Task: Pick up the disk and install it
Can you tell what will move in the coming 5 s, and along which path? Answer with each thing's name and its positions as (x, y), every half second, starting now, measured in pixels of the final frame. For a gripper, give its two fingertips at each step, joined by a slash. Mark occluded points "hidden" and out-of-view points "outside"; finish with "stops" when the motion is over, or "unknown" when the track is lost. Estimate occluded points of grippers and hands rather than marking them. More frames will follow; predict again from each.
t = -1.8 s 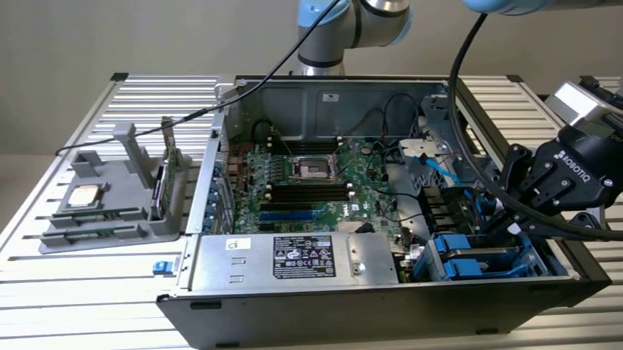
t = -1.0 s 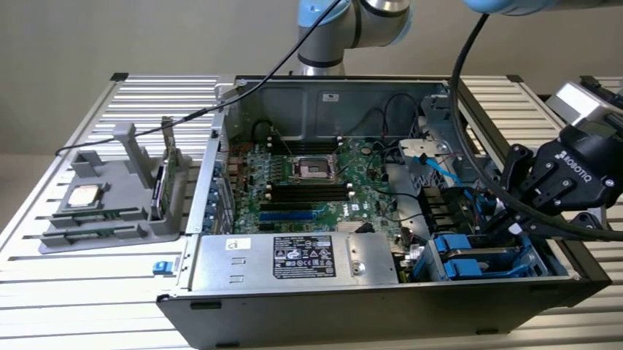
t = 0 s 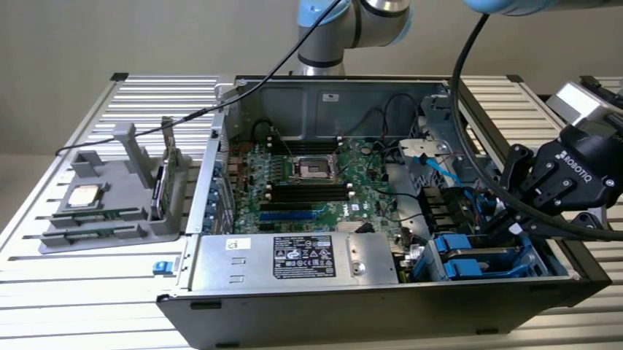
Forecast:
gripper: (491, 234)/(494, 239) (491, 234)/(494, 239) (488, 229)/(498, 244) (491, 221)/(503, 241) (497, 213)/(510, 233) (500, 206)/(514, 226) (502, 203)/(516, 223) (508, 205)/(522, 224) stops

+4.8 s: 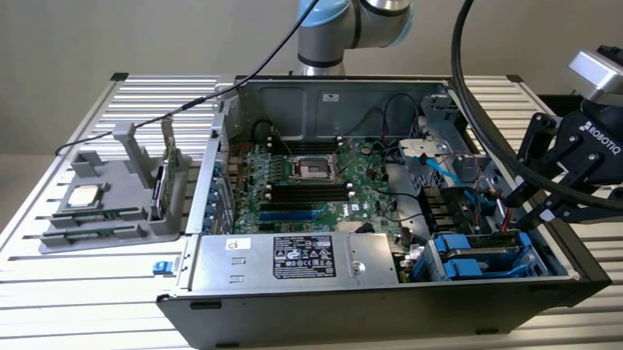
gripper: (512, 206)/(526, 226) (512, 206)/(526, 226) (512, 206)/(526, 226) (511, 206)/(525, 225) (518, 196)/(533, 215) (504, 195)/(518, 214) (485, 195)/(498, 215) (481, 198)/(494, 218) stops

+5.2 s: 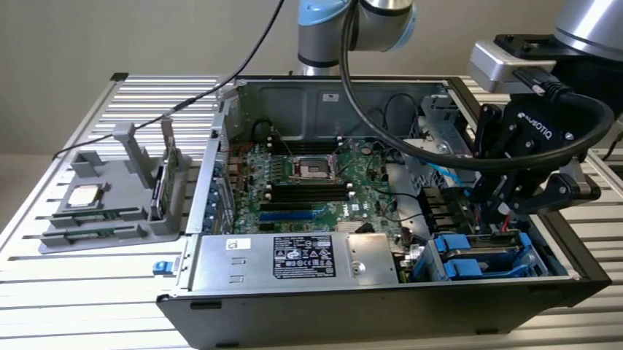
gripper: (477, 202)/(489, 221) (476, 203)/(489, 222) (475, 202)/(487, 221) (472, 198)/(484, 217) (472, 198)/(484, 216) (472, 198)/(485, 216) (473, 199)/(485, 217) (473, 199)/(485, 218) (473, 200)/(485, 218) (475, 204)/(483, 215) (477, 208)/(480, 212)

